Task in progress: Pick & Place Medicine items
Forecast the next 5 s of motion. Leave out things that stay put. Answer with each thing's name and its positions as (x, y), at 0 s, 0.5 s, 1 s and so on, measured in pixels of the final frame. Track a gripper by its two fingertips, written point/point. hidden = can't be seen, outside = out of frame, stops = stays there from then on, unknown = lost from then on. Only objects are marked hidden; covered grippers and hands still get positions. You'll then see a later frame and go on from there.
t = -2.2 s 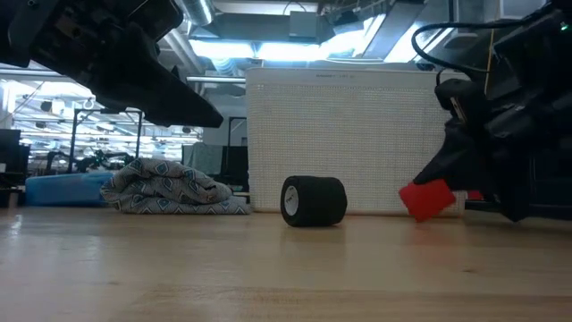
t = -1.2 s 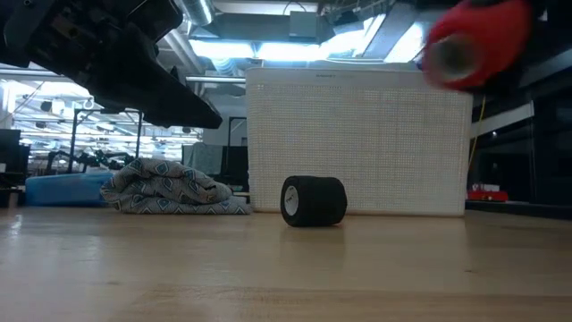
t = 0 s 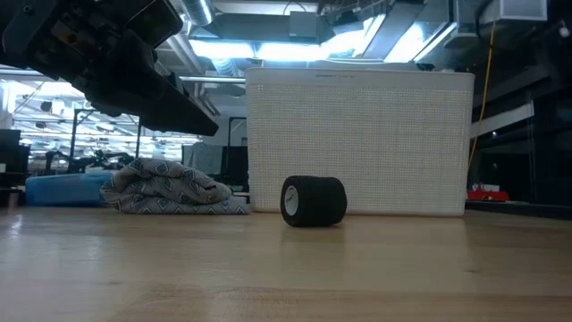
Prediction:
black bandage roll: (314, 201) (314, 201) (314, 201) (314, 201) (314, 201) (314, 201) (314, 201) (314, 201) (315, 199) (317, 170) (314, 72)
left gripper: (214, 133)/(217, 127) (214, 133)/(217, 127) (214, 133)/(217, 127) (216, 134)/(218, 126) (219, 135)/(221, 123) (223, 137)/(224, 120) (256, 165)/(263, 143) (290, 192)/(296, 166) (305, 192)/(306, 172) (309, 159)/(309, 148) (306, 65)/(304, 55)
right gripper: outside outside outside outside outside (379, 136)/(359, 119) (373, 118)/(351, 99) (375, 115)/(354, 95) (376, 112)/(356, 92) (374, 105)/(353, 84) (366, 80)/(344, 56)

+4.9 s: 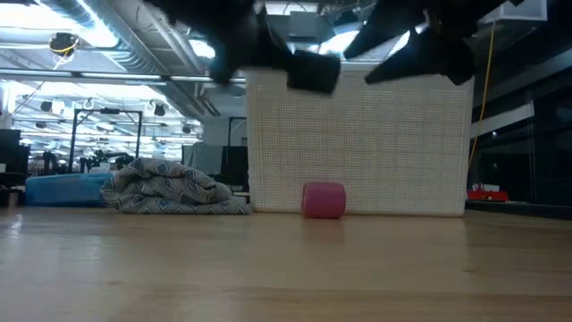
left gripper: (306, 65)/(304, 55) outside outside outside outside outside outside (242, 72)/(244, 67) stops

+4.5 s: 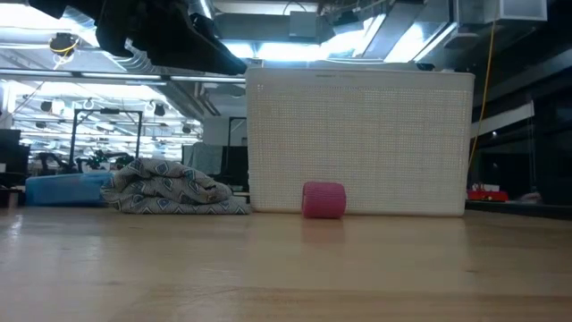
left gripper: (244, 72)/(246, 66) (244, 72)/(245, 66) (243, 72)/(245, 67) (243, 72)/(245, 67) (243, 72)/(245, 67) (246, 88)/(249, 80) (250, 104)/(252, 93) (253, 120)/(256, 108) stops
right gripper: outside outside outside outside outside outside (431, 80)/(413, 62) (398, 131)/(378, 114) (381, 173)/(365, 154) (363, 182)/(348, 166) (348, 202)/(332, 186)

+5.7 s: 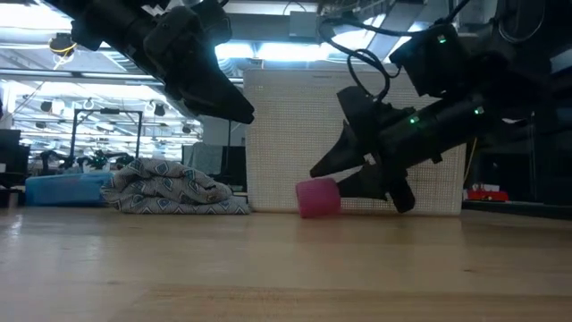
pink bandage roll: (318, 198) (307, 196) (290, 182) (249, 120) (273, 54) (402, 27) hidden hidden hidden hidden hidden
right gripper: (324, 191)/(310, 174) (311, 190)/(300, 179) (293, 176)/(283, 169) (256, 105)/(244, 93) (280, 24)/(263, 7) (398, 0)/(389, 0) outside outside outside outside outside

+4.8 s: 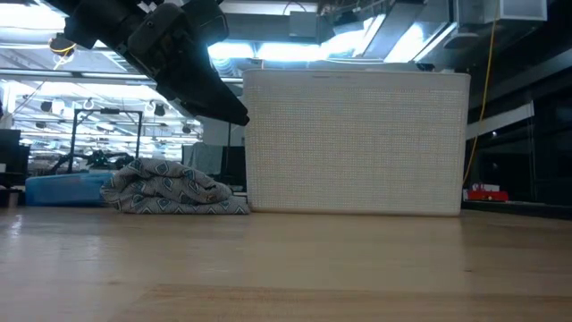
grey patterned cloth: (170, 190) (170, 190) (170, 190) (170, 190) (170, 190) (170, 190) (170, 190) (170, 191) (170, 194) (166, 194) (179, 169)
left gripper: (247, 123)/(248, 112) (237, 131)/(239, 121) (198, 159)/(202, 154) (190, 148)/(194, 143) (189, 151)/(192, 138) (182, 188)/(185, 163) (176, 205)/(180, 173) (177, 211)/(177, 178) (175, 210)/(176, 189) (164, 206)/(165, 190) (182, 156)/(183, 143)

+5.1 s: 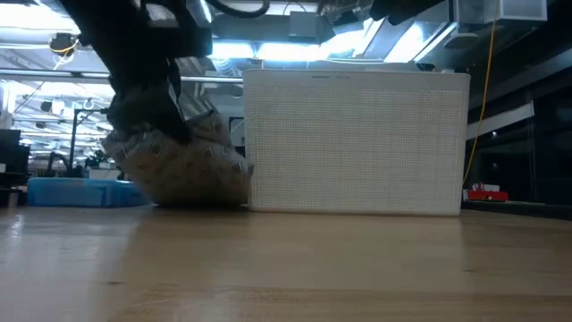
grey patterned cloth: (182, 163) (179, 140) (192, 126) (199, 106) (203, 85) (207, 63) (233, 37) (284, 33) (345, 38) (380, 61) (371, 89)
left gripper: (187, 143)/(189, 131) (177, 98)/(179, 87) (194, 68)/(196, 58) outside outside outside outside outside outside outside (340, 34)/(343, 23)

